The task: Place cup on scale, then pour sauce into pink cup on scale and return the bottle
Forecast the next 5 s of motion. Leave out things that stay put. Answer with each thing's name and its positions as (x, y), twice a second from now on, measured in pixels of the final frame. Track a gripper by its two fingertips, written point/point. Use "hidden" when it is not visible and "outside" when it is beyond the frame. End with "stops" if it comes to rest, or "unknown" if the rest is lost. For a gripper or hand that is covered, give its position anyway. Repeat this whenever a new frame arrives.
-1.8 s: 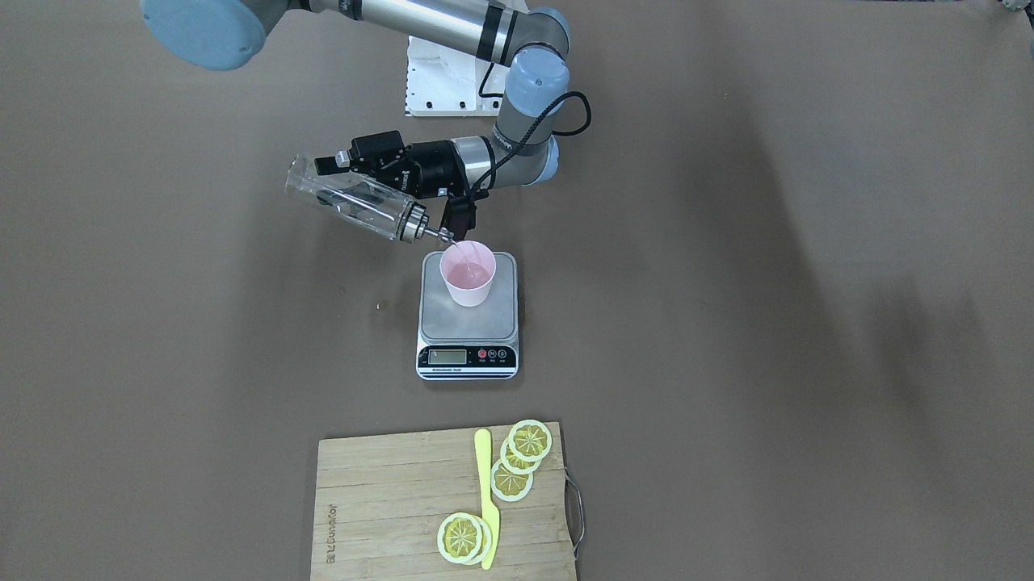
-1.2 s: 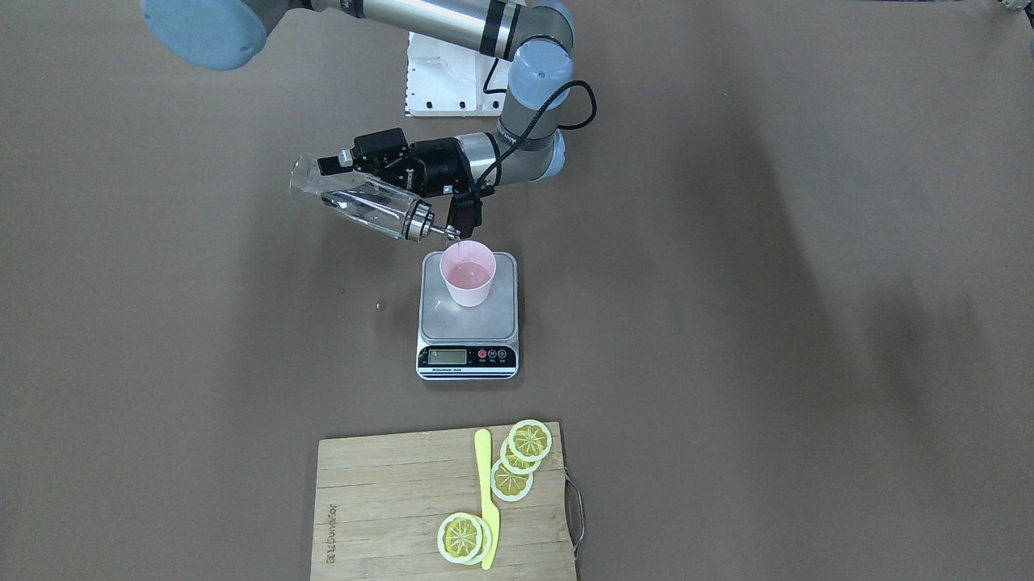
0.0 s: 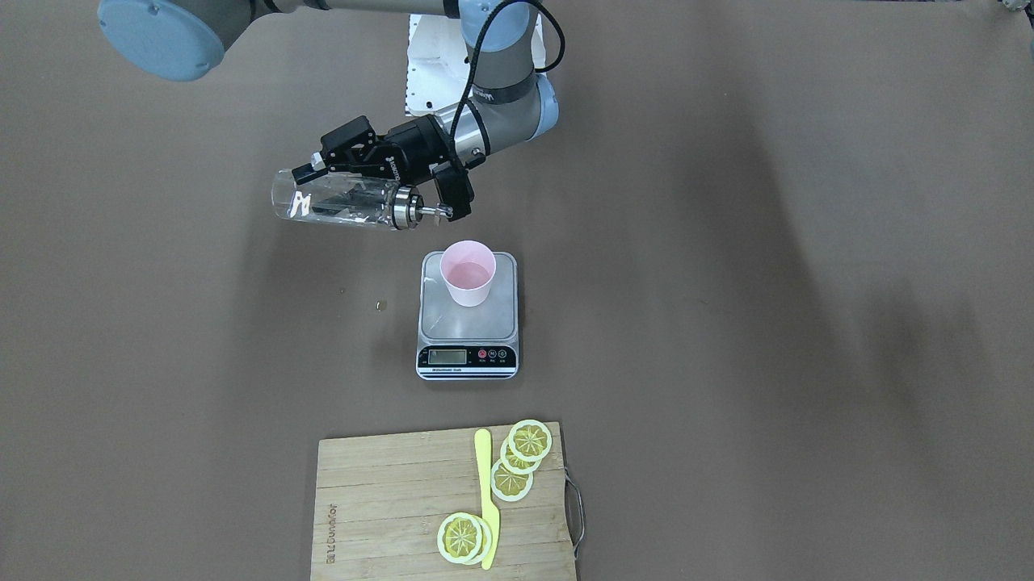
clear glass sauce bottle with metal spout: (349, 200) (302, 197) (256, 194) (209, 190) (157, 224) (131, 239) (77, 280) (16, 327) (10, 335) stops
black two-finger gripper: (294, 178)/(309, 207) (245, 184)/(271, 210) (195, 190)/(234, 213) (146, 197)/(197, 216) (103, 241)/(175, 257) (84, 264)/(160, 273) (47, 300)/(113, 304) (5, 339)/(58, 338) (0, 346)/(51, 344) stops

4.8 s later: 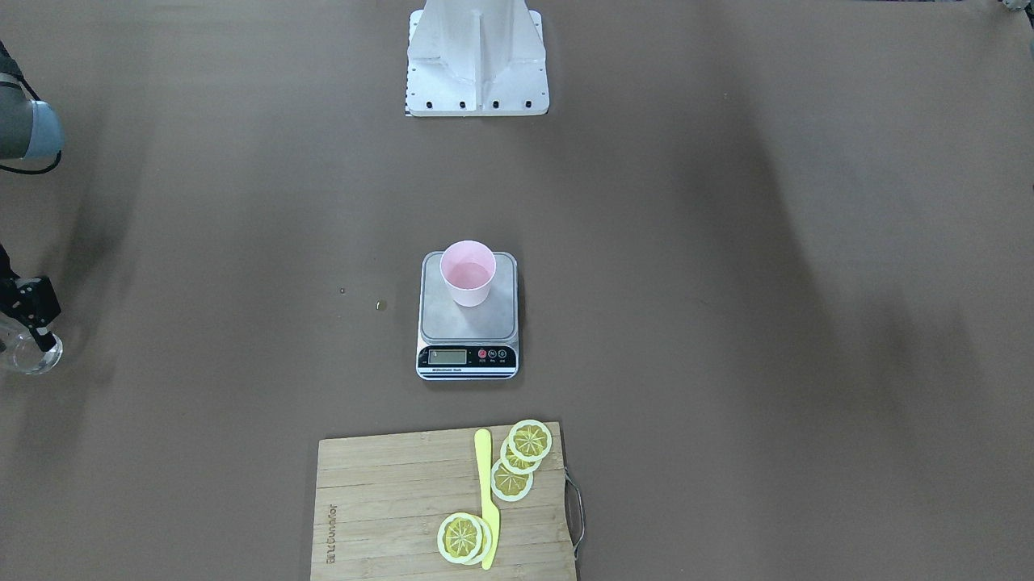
black two-finger gripper: (0, 350)/(48, 349) (0, 353)/(48, 351) (0, 355)/(47, 354) (0, 356)/(49, 354) (0, 357)/(50, 355) (0, 356)/(51, 355) (0, 356)/(53, 354) (0, 352)/(55, 350) (0, 332)/(53, 330) (0, 312)/(51, 310) (0, 293)/(50, 291)

